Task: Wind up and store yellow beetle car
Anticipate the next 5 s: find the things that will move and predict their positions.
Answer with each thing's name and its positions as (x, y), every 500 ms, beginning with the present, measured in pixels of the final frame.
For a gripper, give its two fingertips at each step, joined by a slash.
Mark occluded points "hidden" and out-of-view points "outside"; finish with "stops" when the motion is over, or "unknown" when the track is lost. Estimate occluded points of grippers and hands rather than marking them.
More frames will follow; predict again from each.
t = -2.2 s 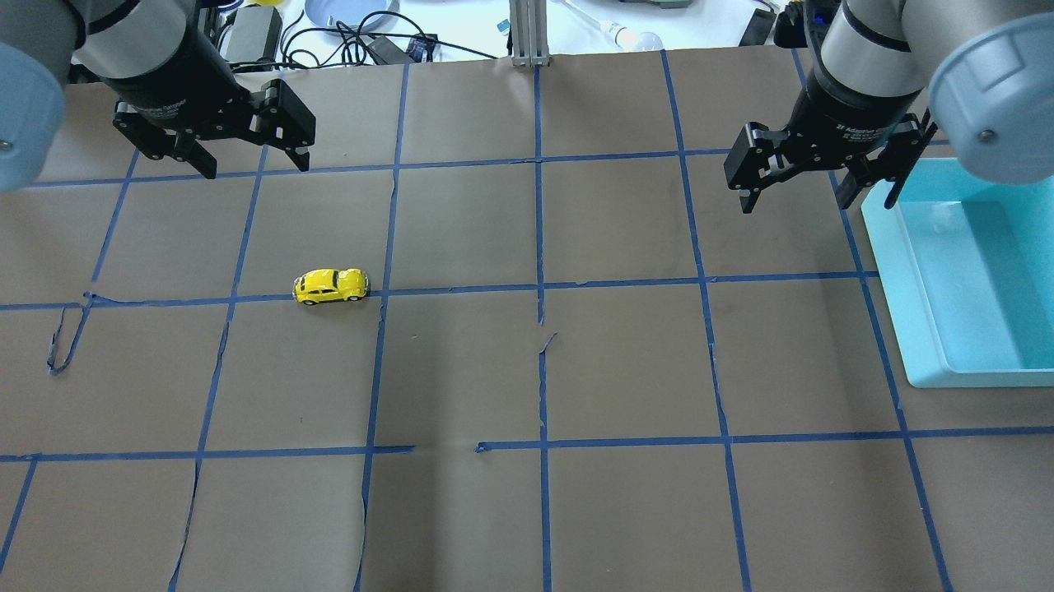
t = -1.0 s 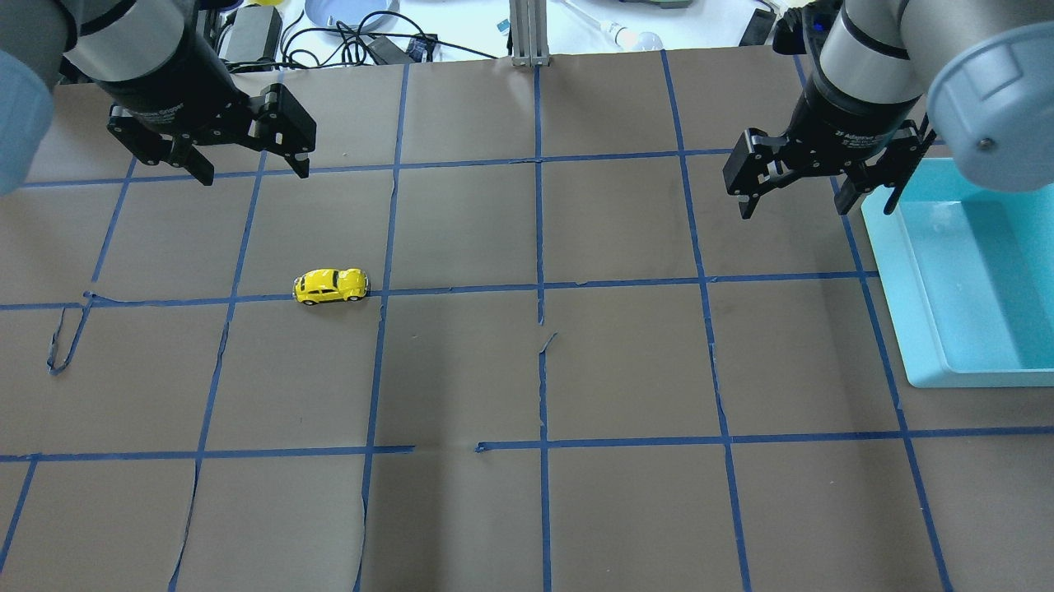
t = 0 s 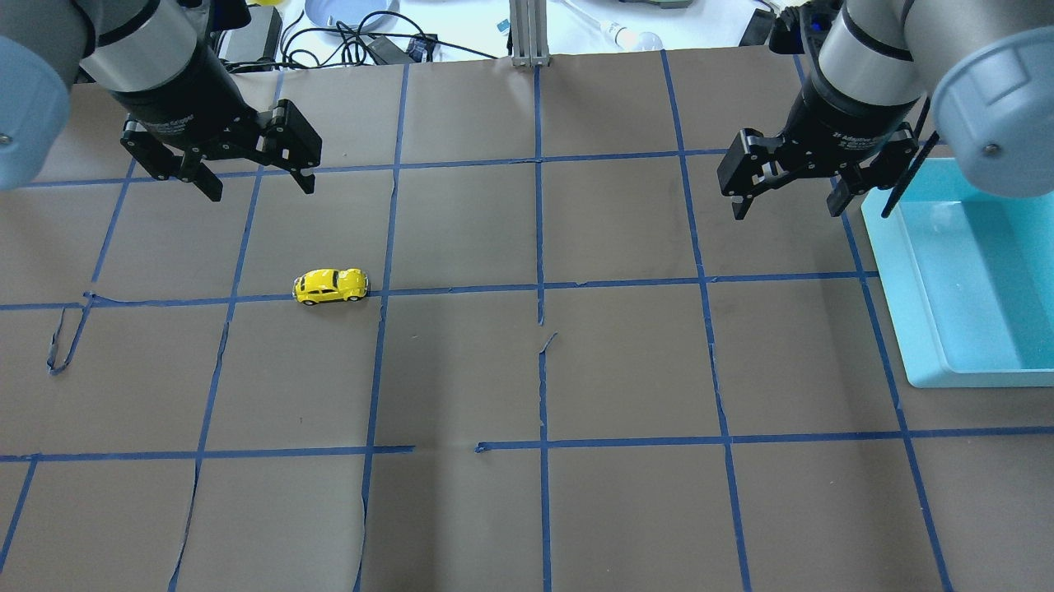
robot's left gripper: (224, 194)/(308, 186) (225, 195)/(308, 187) (238, 199)/(318, 192) (246, 196)/(325, 191) (253, 198)/(326, 208) (298, 219)/(337, 260) (312, 246)/(317, 298) (325, 243)/(324, 292) (329, 248)/(330, 293) stops

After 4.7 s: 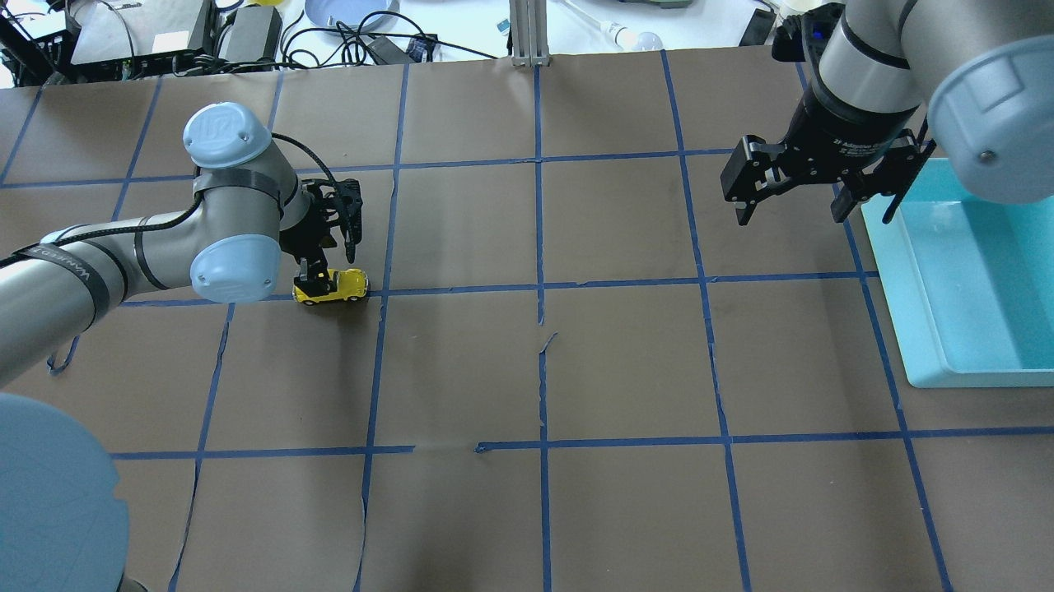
yellow beetle toy car: (331, 286) (328, 284) (318, 281) (313, 283) (308, 285) (297, 287) (284, 290) (272, 293) (260, 295) (252, 297) (263, 296)
robot's left gripper: (332, 249)/(333, 289) (332, 255)/(333, 291) (322, 262)/(324, 291) (321, 267)/(322, 291) (316, 270)/(316, 294) (302, 273)/(301, 298) (290, 279)/(288, 304) (278, 285)/(275, 309) (265, 285)/(263, 309) (256, 291)/(254, 315) (254, 281)/(252, 321)

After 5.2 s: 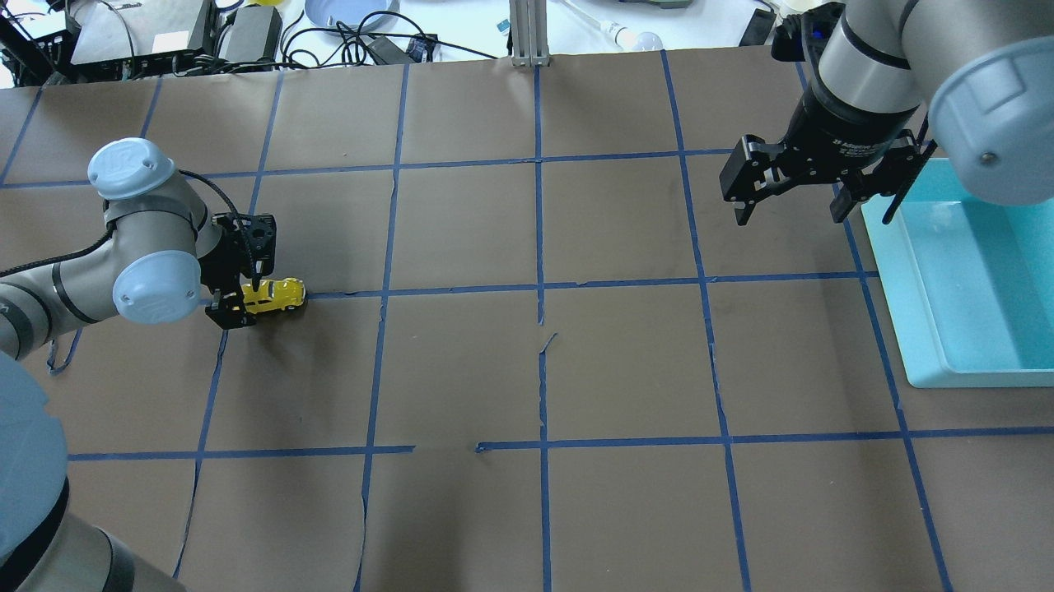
yellow beetle toy car: (268, 296) (468, 267) (667, 238) (802, 219) (825, 215) stops
robot's left gripper: (253, 277)/(250, 321) (253, 275)/(250, 319) (257, 273)/(254, 317) (257, 272)/(259, 315) (253, 266)/(262, 308) (231, 238)/(260, 271) (238, 201)/(293, 218) (218, 198)/(296, 203) (204, 191)/(289, 190) (200, 180)/(286, 179) (198, 180)/(285, 180)
robot's right gripper: (743, 217)/(831, 215) (744, 217)/(831, 215) (744, 216)/(832, 213) (748, 211)/(835, 208) (765, 202)/(845, 184) (798, 190)/(849, 147) (804, 207)/(822, 155) (826, 222)/(828, 173) (836, 237)/(833, 190) (830, 243)/(827, 199) (825, 234)/(823, 211)

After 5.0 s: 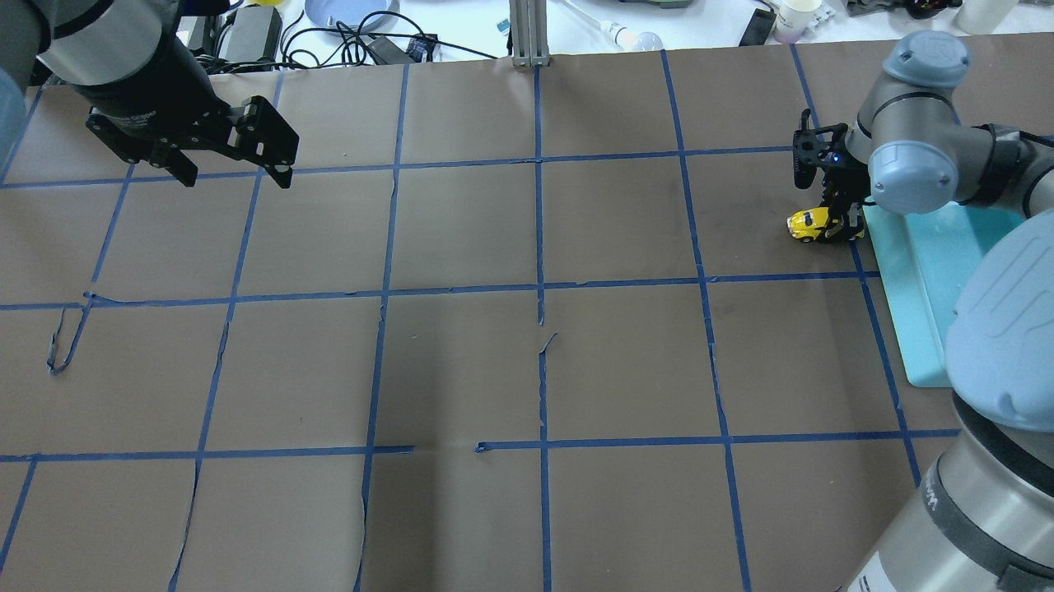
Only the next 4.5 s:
yellow beetle toy car: (823, 224) (827, 178) (903, 171) (989, 201) (998, 252) (983, 269) (967, 289) stops
robot's right gripper: (825, 235)/(823, 212) (820, 194)/(819, 167) (890, 165)/(888, 137) (1002, 220)/(996, 193) (1003, 271)/(997, 245) (991, 278)/(985, 251) (1007, 272)/(1001, 222) (993, 239)/(1034, 202) (951, 160)/(1039, 156) (843, 154)/(936, 165)

